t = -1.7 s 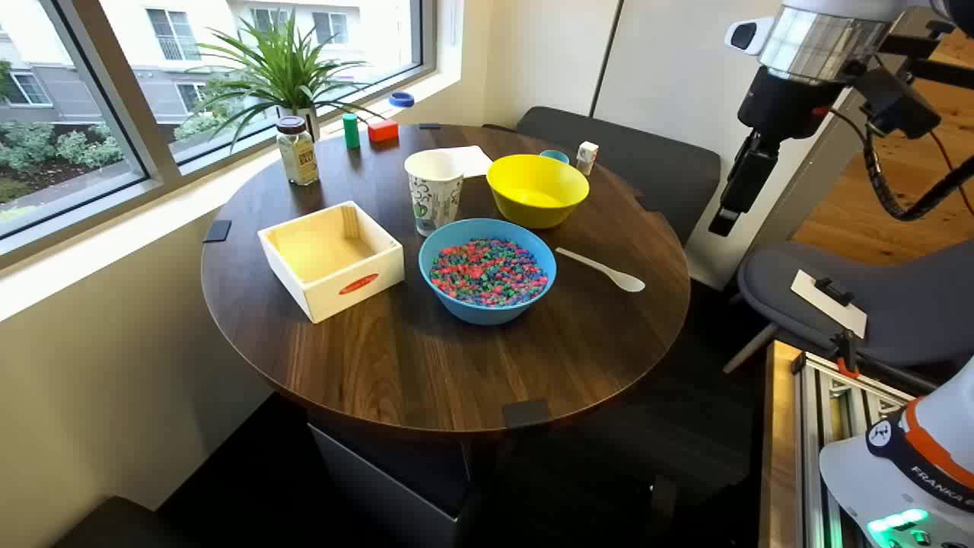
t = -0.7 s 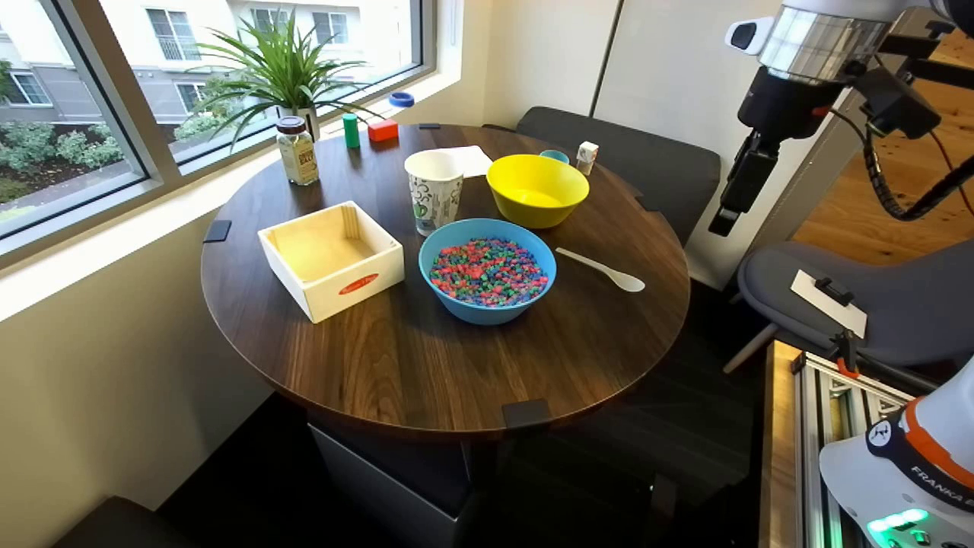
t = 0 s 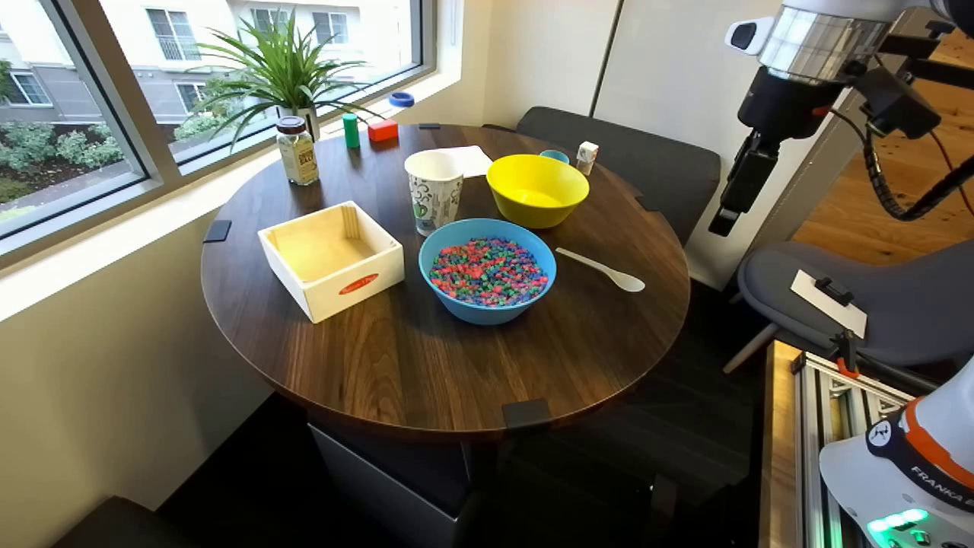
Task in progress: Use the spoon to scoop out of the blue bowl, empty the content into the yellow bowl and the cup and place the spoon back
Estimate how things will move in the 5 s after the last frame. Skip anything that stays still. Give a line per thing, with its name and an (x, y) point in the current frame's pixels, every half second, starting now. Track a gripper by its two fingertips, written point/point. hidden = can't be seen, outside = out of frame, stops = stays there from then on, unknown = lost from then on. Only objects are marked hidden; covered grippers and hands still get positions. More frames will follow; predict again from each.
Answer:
gripper: (727, 202)/(717, 232) (704, 186)/(689, 213) (659, 193)/(640, 217) (646, 200)/(626, 225) (636, 214)/(611, 238) (616, 227)/(586, 250) (605, 233)/(575, 256) (597, 244)/(574, 261) (591, 251)/(578, 261) (593, 239)/(564, 261) (578, 244)/(562, 255)

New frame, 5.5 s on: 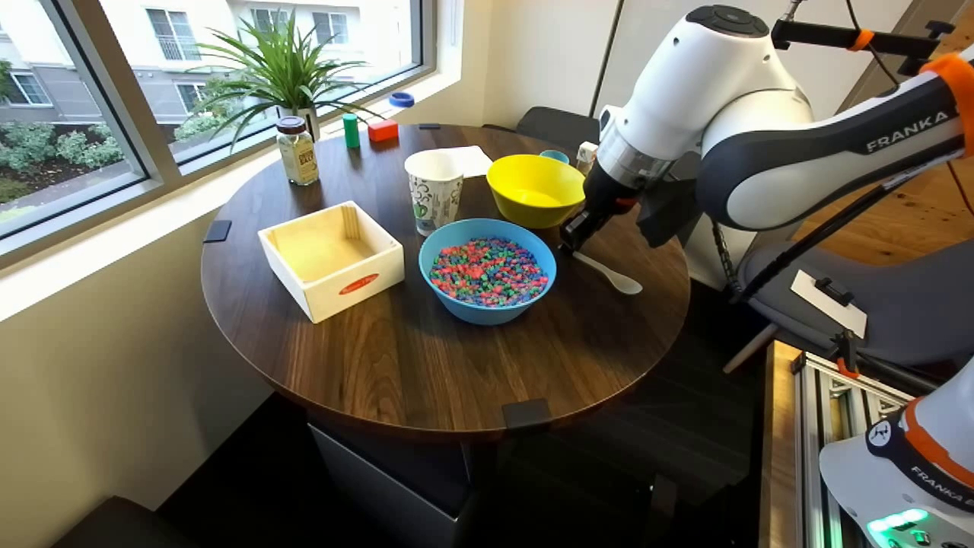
white plastic spoon: (606, 272) (616, 262) (638, 233) (624, 210) (599, 191) (562, 181) (527, 188) (507, 202) (494, 211) (485, 218) (485, 226)
gripper: (570, 249)/(566, 252) (577, 241)/(573, 245) (596, 203)/(591, 206) (584, 176)/(579, 179) (574, 153)/(568, 155) (546, 137)/(539, 137) (512, 142)/(505, 143) (496, 155)/(488, 155) (486, 162)/(479, 163) (476, 164)/(468, 165) (476, 174)/(468, 175)

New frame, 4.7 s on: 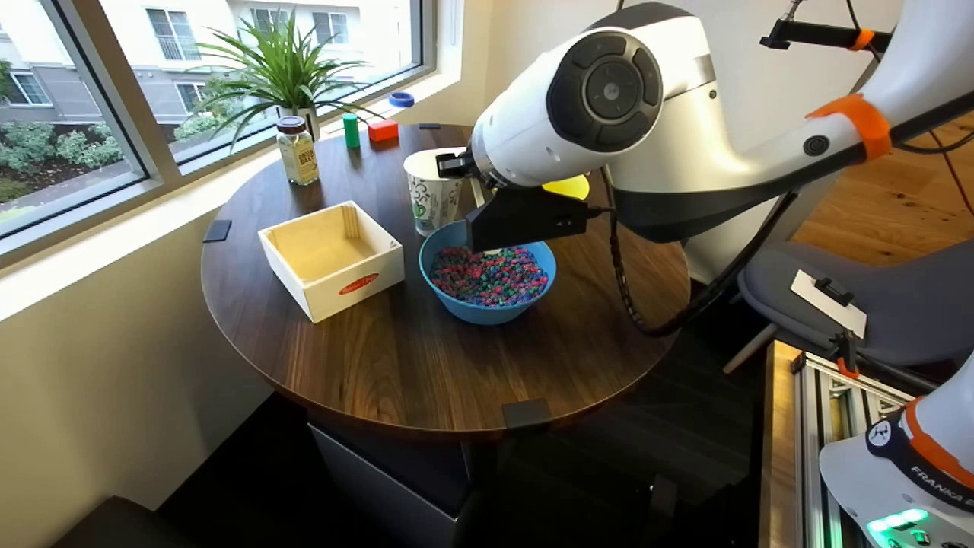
white plastic spoon: (484, 221) (487, 231) (488, 236) (488, 240) (488, 242) (490, 238) (495, 218) (521, 168) (534, 142) (544, 123) (549, 111)
gripper: (475, 169)/(468, 170) (474, 177)/(466, 178) (473, 181)/(466, 183) (476, 192)/(469, 194) (475, 200)/(468, 202) (478, 204)/(471, 205) (486, 187)/(478, 187) (512, 135)/(505, 135) (548, 93)/(541, 93) (559, 74)/(552, 73) (556, 68)/(550, 67)

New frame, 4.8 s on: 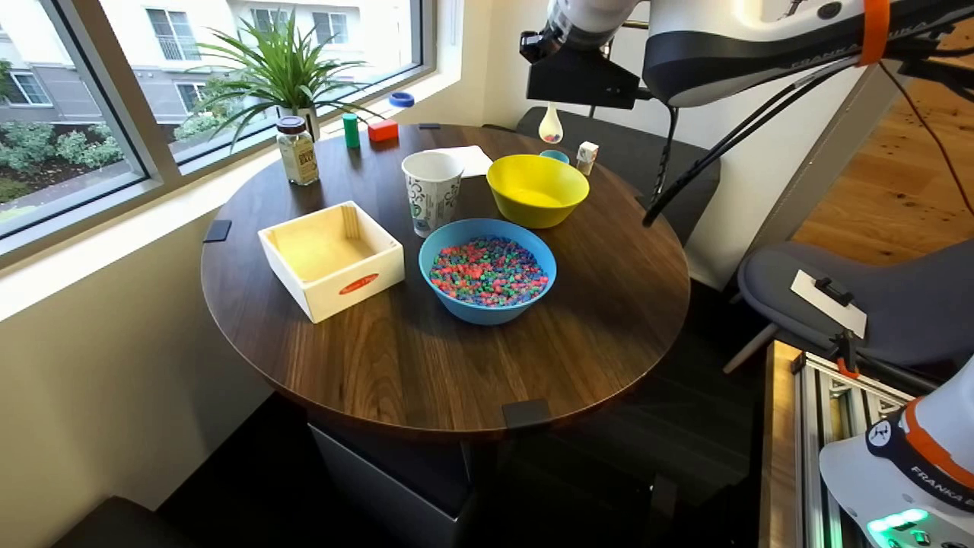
gripper: (556, 71)/(549, 70) (556, 64)/(549, 64) (556, 60)/(548, 60) (558, 59)/(550, 59) (556, 58)/(549, 58) (555, 55)/(548, 56) (553, 54)/(546, 55) (551, 55)/(544, 56) (550, 49)/(543, 50) (549, 51)/(542, 52) (542, 55)/(535, 56)

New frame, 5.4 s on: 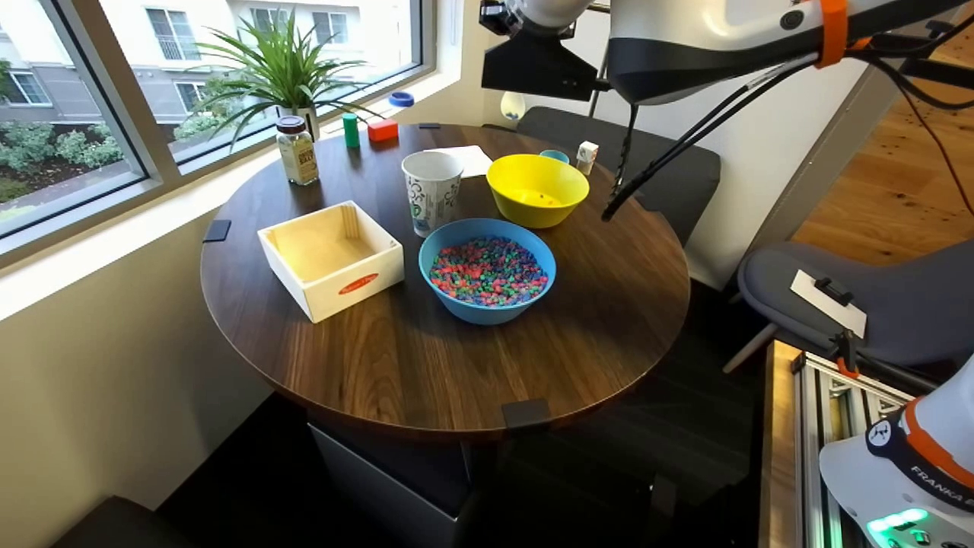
white plastic spoon: (514, 88) (470, 88) (434, 104) (427, 106) (430, 102) (429, 106) (431, 111) (443, 109) (467, 100) (514, 143) (563, 180)
gripper: (522, 36)/(514, 35) (479, 37)/(472, 35) (435, 55)/(427, 53) (435, 45)/(427, 44) (432, 29)/(423, 29) (423, 22)/(414, 23) (424, 25)/(415, 26) (433, 18)/(424, 18) (467, 31)/(458, 31) (509, 99)/(501, 98) (559, 158)/(551, 157)

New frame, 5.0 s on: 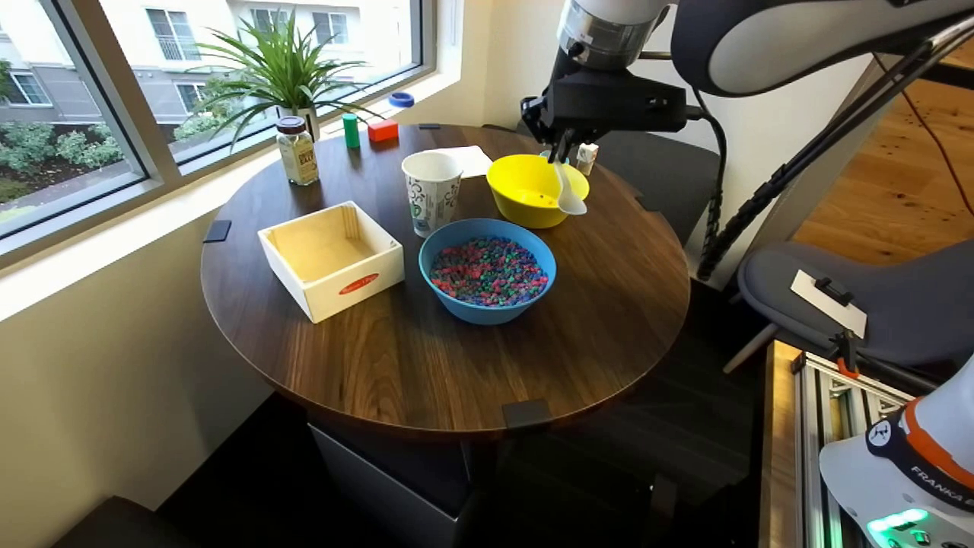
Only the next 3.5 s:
white plastic spoon: (563, 180) (593, 202) (598, 223) (602, 243) (605, 260) (606, 269) stops
gripper: (559, 158)/(551, 157) (589, 182)/(582, 183) (600, 208)/(593, 209) (605, 225)/(598, 226) (599, 239)/(592, 239) (609, 237)/(583, 240) (623, 220)/(569, 227) (633, 206)/(576, 212)

